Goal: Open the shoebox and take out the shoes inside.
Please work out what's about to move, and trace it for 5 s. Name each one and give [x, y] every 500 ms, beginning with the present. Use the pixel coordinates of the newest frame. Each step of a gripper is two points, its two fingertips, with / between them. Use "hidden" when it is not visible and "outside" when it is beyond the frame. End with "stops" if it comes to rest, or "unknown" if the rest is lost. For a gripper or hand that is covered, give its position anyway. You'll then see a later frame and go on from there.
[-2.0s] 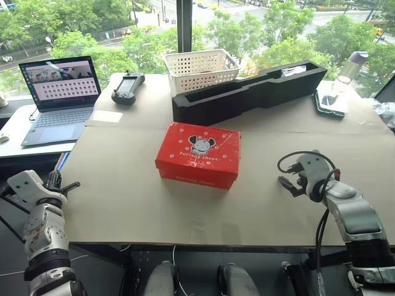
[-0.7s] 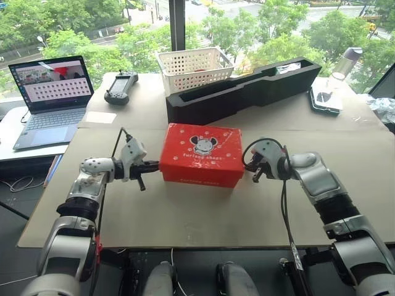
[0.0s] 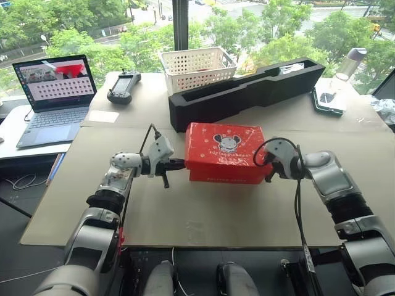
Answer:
red shoebox with hinged lid: [226, 153] [233, 161] [235, 166] [236, 166] [235, 166] [234, 166] [232, 162] [231, 157] [230, 136] stops
left gripper: [187, 165]/[186, 161] [190, 175]/[189, 171] [186, 181]/[186, 179] [159, 186]/[159, 184] [154, 193]/[154, 191] [162, 189]/[162, 187] [162, 192]/[162, 190] [164, 194]/[163, 192] [166, 192]/[165, 191] [166, 185]/[165, 183] [167, 180]/[166, 178]
right gripper: [262, 162]/[263, 158] [268, 171]/[269, 168] [275, 179]/[276, 176] [310, 192]/[311, 190] [261, 221]/[262, 219] [235, 207]/[237, 204] [230, 184]/[232, 182] [237, 143]/[239, 140] [234, 83]/[236, 81] [248, 104]/[251, 102] [236, 163]/[245, 138]

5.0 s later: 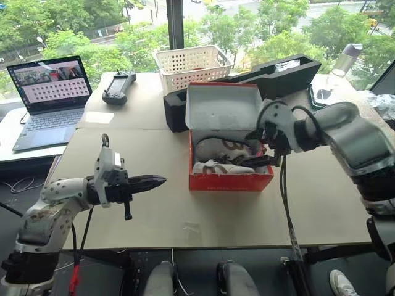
red shoebox with hinged lid: [228, 138] [225, 138] [223, 138] [220, 138] [217, 138] [217, 138] [215, 139] [215, 139] [218, 138] stops
white sneaker with brown logo: [223, 170] [220, 170] [218, 170] [214, 169] [209, 168] [208, 168] [205, 167] [204, 166] [208, 167] [209, 165] [210, 164]
white sneaker with brown logo: [223, 152] [221, 152] [220, 152] [218, 152] [216, 151] [216, 152] [213, 152] [212, 152] [216, 152] stops
right gripper: [236, 163]/[245, 138] [241, 170]/[247, 144] [244, 175]/[249, 149] [241, 176]/[238, 151] [235, 175]/[232, 150] [232, 176]/[230, 155] [230, 173]/[232, 160] [226, 169]/[230, 159] [218, 161]/[222, 151] [221, 164]/[224, 154] [223, 168]/[226, 157]

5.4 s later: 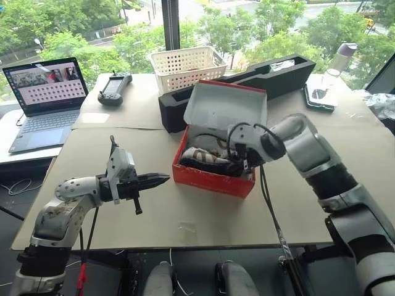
white sneaker with brown logo: [210, 162] [230, 119] [296, 117] [323, 144] [320, 147] stops
white sneaker with brown logo: [217, 152] [219, 152] [217, 152] [217, 152] [216, 152] [215, 152] [216, 153] [217, 153] [215, 157] [220, 158] [260, 139]
right gripper: [225, 171]/[228, 160] [247, 128]/[249, 120] [291, 120]/[295, 113] [296, 143]/[305, 135] [268, 131]/[281, 117] [241, 120]/[258, 99] [223, 146]/[233, 126] [219, 158]/[226, 140] [221, 161]/[225, 150] [233, 157]/[234, 151] [272, 143]/[273, 138]

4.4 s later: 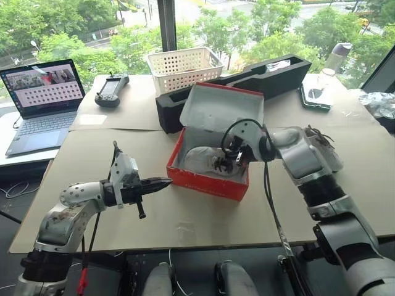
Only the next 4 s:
white sneaker with brown logo: [212, 162] [252, 143] [293, 125] [302, 142] [306, 154] [307, 163] stops
left gripper: [173, 181]/[172, 179] [174, 181]/[174, 179] [176, 181]/[175, 179] [176, 181]/[175, 180] [176, 182]/[175, 180] [176, 182]/[175, 180] [164, 166]/[163, 164] [131, 150]/[129, 148] [106, 158]/[103, 158]
right gripper: [225, 160]/[226, 154] [264, 145]/[265, 141] [303, 131]/[304, 127] [313, 145]/[316, 140] [318, 150]/[322, 146] [317, 153]/[324, 147] [290, 153]/[305, 143] [274, 165]/[291, 158] [278, 171]/[293, 166]

